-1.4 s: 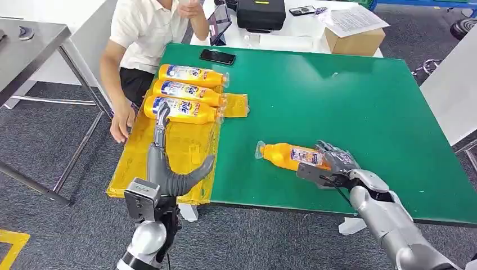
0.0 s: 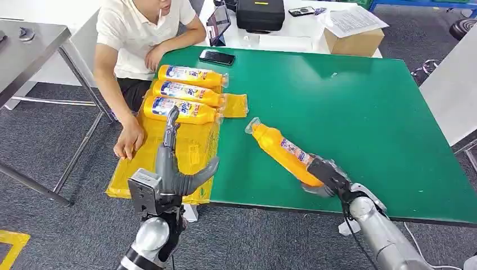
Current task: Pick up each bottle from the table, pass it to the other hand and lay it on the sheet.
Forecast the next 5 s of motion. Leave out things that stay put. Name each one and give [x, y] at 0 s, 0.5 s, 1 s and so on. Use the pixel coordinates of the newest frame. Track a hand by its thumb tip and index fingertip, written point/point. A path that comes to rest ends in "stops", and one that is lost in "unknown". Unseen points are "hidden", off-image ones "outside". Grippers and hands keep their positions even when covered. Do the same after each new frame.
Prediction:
orange detergent bottle: [289, 155] [287, 146] [246, 147] [226, 157] [212, 169] [215, 172] [217, 176] [213, 175] [188, 166] [171, 157] [183, 153]
left robot hand: [217, 159]/[177, 109] [217, 163]/[179, 116] [231, 195]/[215, 155] [231, 195]/[222, 153] [226, 185]/[218, 139] [225, 182]/[219, 142] [224, 178]/[220, 146] [221, 172]/[216, 144] [195, 159]/[190, 136] [176, 152]/[177, 131] [193, 159]/[208, 137]
right robot hand: [303, 186]/[309, 155] [295, 181]/[307, 151] [259, 190]/[271, 153] [241, 202]/[252, 162] [230, 213]/[240, 172] [231, 215]/[241, 175] [233, 218]/[242, 178] [236, 210]/[249, 164] [269, 194]/[291, 140] [315, 189]/[343, 135] [319, 185]/[343, 133]
human hand on the left: [137, 148]/[130, 158] [138, 148]/[132, 158] [138, 148]/[132, 158] [138, 148]/[132, 158] [138, 148]/[131, 158] [138, 148]/[131, 158] [138, 148]/[131, 158] [138, 147]/[131, 156] [134, 147]/[126, 157] [128, 149]/[120, 158] [127, 150]/[119, 159]

